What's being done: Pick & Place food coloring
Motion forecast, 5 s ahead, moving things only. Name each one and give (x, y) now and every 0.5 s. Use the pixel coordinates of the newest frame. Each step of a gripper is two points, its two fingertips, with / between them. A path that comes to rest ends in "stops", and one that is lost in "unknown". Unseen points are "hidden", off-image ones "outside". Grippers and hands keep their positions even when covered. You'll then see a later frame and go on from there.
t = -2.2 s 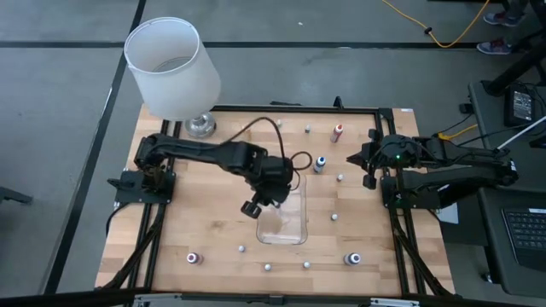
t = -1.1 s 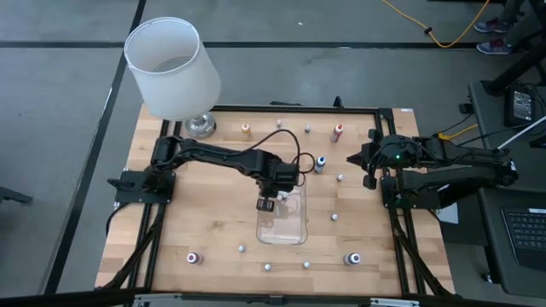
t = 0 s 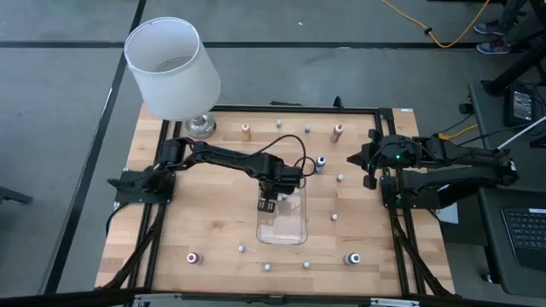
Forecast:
robot's left gripper: (274, 192)/(273, 195) (275, 189)/(273, 197) (278, 179)/(277, 189) (234, 192)/(234, 202) (229, 223)/(227, 232) (229, 239)/(226, 250) (245, 242)/(243, 257) (243, 240)/(242, 254) (242, 242)/(242, 256) (242, 247)/(242, 252) (244, 250)/(243, 254)

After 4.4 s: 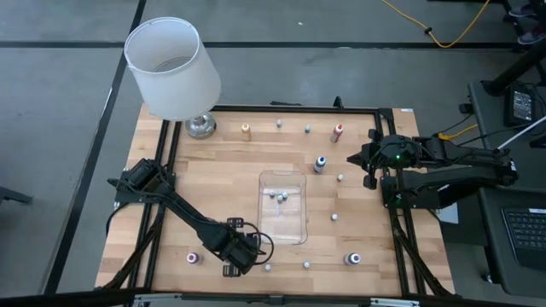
robot's left gripper: (242, 246)/(241, 253) (244, 249)/(244, 254) (240, 243)/(240, 247) (226, 223)/(226, 227) (262, 188)/(262, 192) (279, 185)/(279, 189) (273, 198)/(272, 201) (276, 201)/(275, 204) (274, 203)/(273, 206) (275, 199)/(274, 202) (275, 198)/(274, 203)

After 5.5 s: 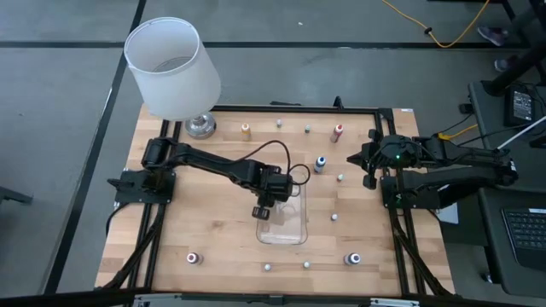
robot's left gripper: (276, 196)/(274, 201) (274, 209)/(272, 215) (256, 243)/(253, 249) (252, 253)/(249, 263) (269, 263)/(266, 276) stops

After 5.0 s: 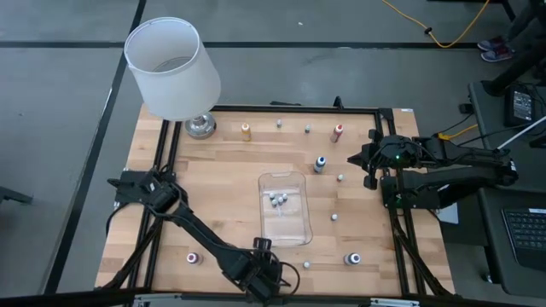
robot's left gripper: (270, 262)/(268, 274) (271, 262)/(269, 274) (270, 263)/(269, 274) (270, 265)/(269, 271) (272, 266)/(272, 270) (267, 251)/(267, 255) (286, 207)/(286, 210) (293, 192)/(292, 195) (297, 192)/(296, 195) (296, 197)/(295, 200) (292, 194)/(291, 197)

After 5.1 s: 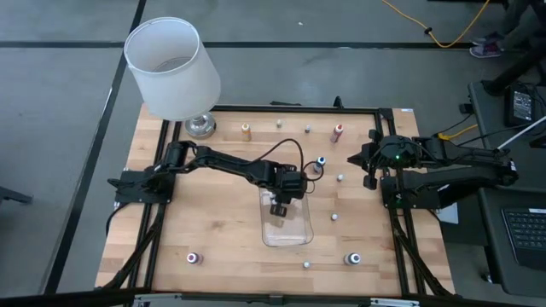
robot's left gripper: (292, 194)/(291, 198) (293, 192)/(291, 198) (302, 179)/(300, 188) (287, 200)/(284, 209) (252, 201)/(251, 208) (238, 172)/(238, 177) (241, 166)/(242, 171) (243, 162)/(244, 166) stops
robot's right gripper: (347, 161)/(348, 160) (347, 161)/(348, 160) (347, 161)/(348, 160) (347, 161)/(347, 159) (336, 166)/(336, 164) (344, 182)/(344, 180) (347, 175)/(348, 172) (344, 176)/(348, 164) (340, 180)/(344, 169) stops

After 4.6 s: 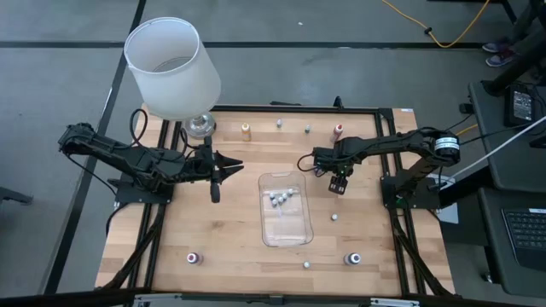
robot's left gripper: (244, 162)/(244, 166) (244, 162)/(244, 166) (244, 162)/(244, 166) (243, 163)/(244, 166) (243, 163)/(244, 167) (243, 163)/(244, 167) (242, 163)/(242, 166) (229, 151)/(230, 154) stops
robot's right gripper: (339, 182)/(342, 171) (340, 179)/(342, 173) (345, 176)/(347, 173) (360, 185)/(362, 182) (340, 182)/(340, 178) (316, 186)/(316, 182) (297, 199)/(297, 196) (291, 204)/(290, 200) (293, 201)/(293, 197) stops

